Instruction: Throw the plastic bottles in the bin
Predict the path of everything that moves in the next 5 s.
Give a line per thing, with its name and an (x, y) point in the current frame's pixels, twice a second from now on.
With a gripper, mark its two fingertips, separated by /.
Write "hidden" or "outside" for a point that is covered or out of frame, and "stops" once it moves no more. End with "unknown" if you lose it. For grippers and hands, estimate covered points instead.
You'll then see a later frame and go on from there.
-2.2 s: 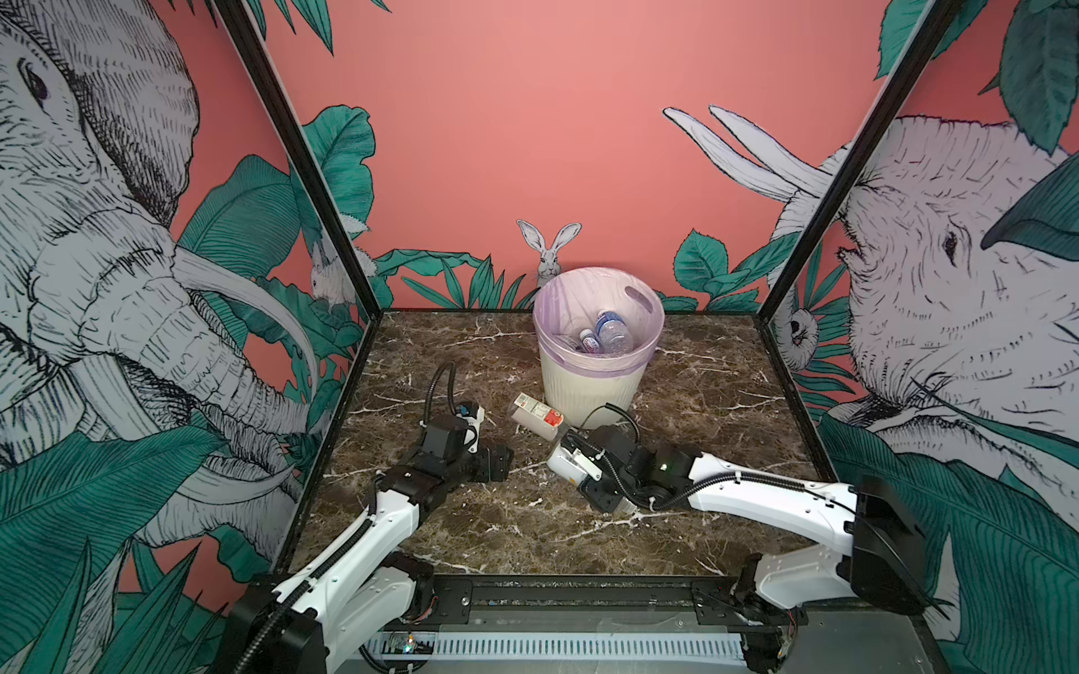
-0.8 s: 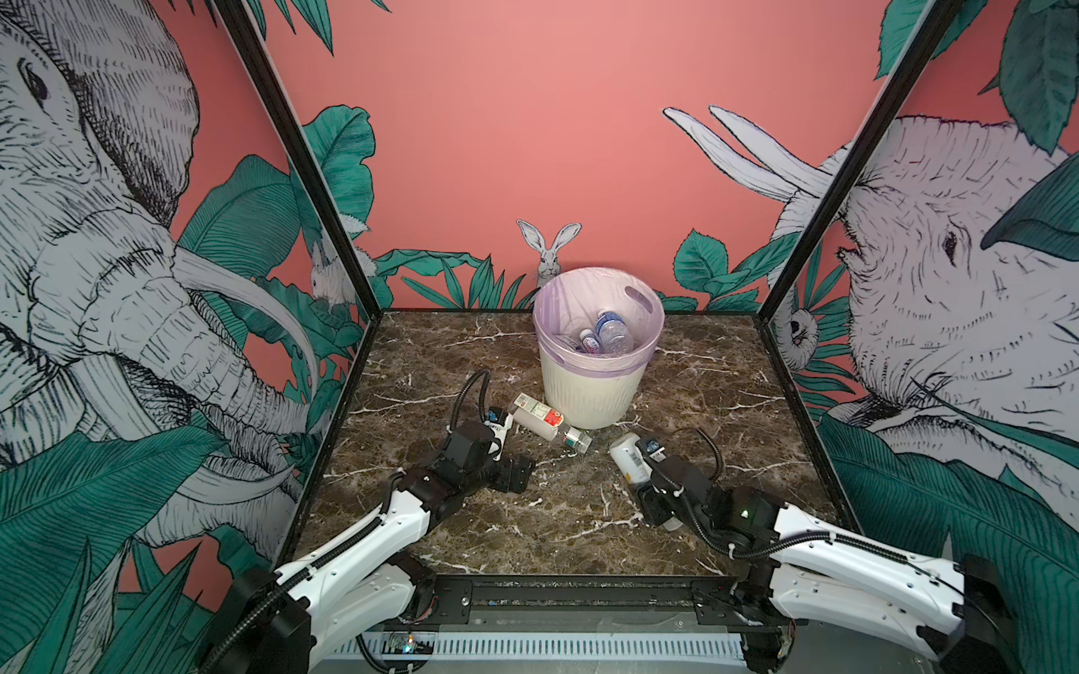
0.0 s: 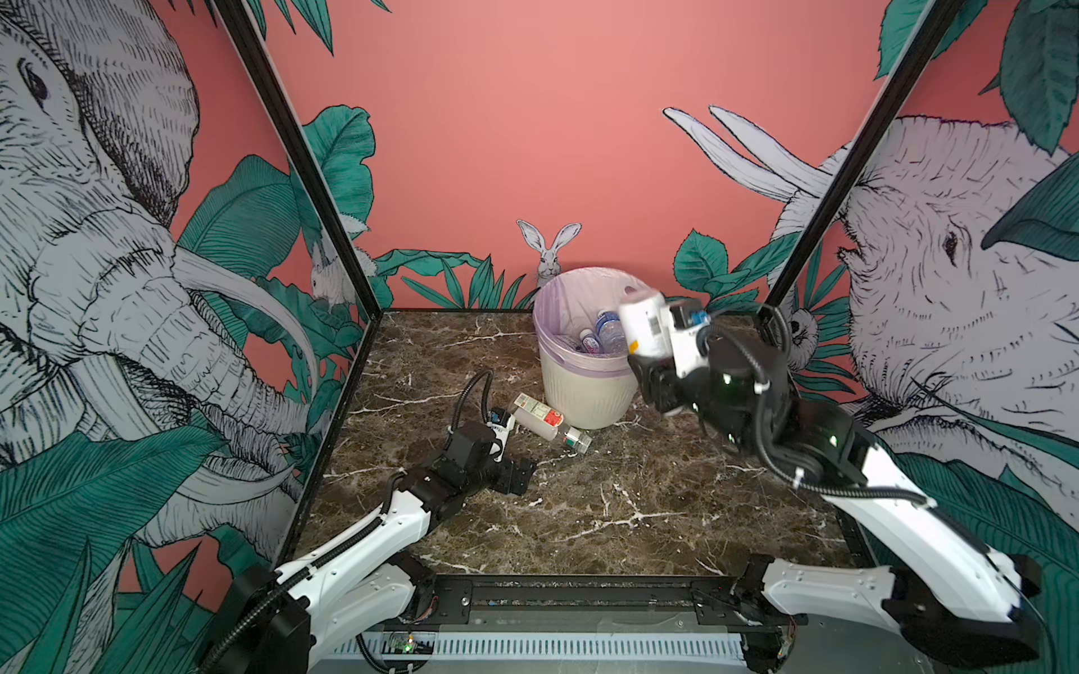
white bottle with yellow mark: (651, 345) (595, 266) (570, 320) (580, 334) stops
clear bottle with red and white label: (548, 423) (548, 423) (548, 423) (548, 423) (548, 423) (543, 423) (531, 424) (522, 428) (516, 432) (511, 436) (504, 441)
robot's left gripper: (499, 454)/(536, 466) (496, 452)/(533, 463) (499, 448)/(537, 454) (508, 437)/(545, 434) (518, 435)/(552, 422) (525, 430)/(556, 414) (518, 429)/(548, 411) (501, 427)/(531, 416) (501, 418)/(532, 415) (499, 421)/(524, 423) (495, 429)/(518, 431)
robot's right gripper: (629, 355)/(660, 343) (594, 283)/(641, 274) (635, 313)/(684, 304) (657, 376)/(704, 367) (662, 423)/(707, 414) (664, 439)/(707, 430) (661, 442)/(703, 433) (659, 443)/(701, 435) (659, 445)/(701, 437) (660, 454)/(701, 447) (662, 468)/(703, 461)

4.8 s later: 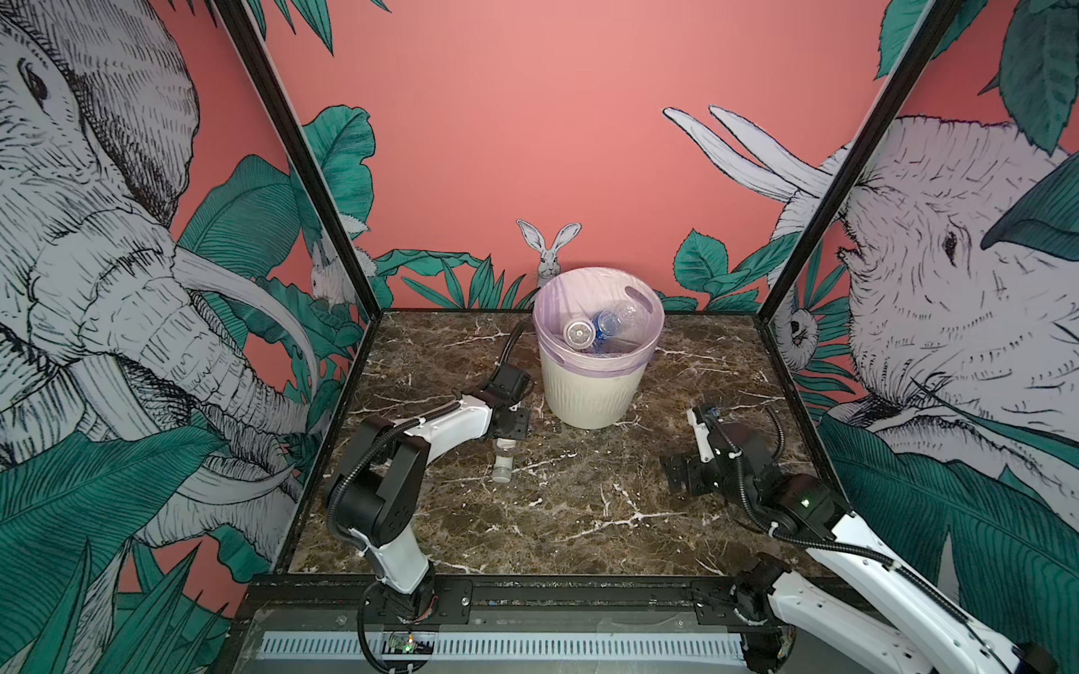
clear bottle with red and white label: (507, 438) (504, 441) (500, 436) (507, 385) (562, 328) (622, 322) (612, 332) stops
robot's left gripper: (498, 425)/(520, 428) (495, 427)/(520, 431) (491, 428)/(516, 433) (482, 392)/(509, 400) (557, 261)/(589, 275) (574, 262)/(615, 279) (523, 275)/(569, 294) (460, 336)/(507, 342) (429, 373)/(474, 370) (419, 380)/(463, 382) (419, 393)/(460, 397)
robot's right gripper: (662, 458)/(703, 451) (660, 477)/(701, 470) (661, 474)/(702, 467) (661, 472)/(701, 466) (662, 473)/(703, 468) (663, 472)/(704, 467) (664, 469)/(705, 464) (671, 437)/(715, 438) (693, 418)/(736, 428) (698, 398)/(739, 410) (700, 390)/(739, 400)

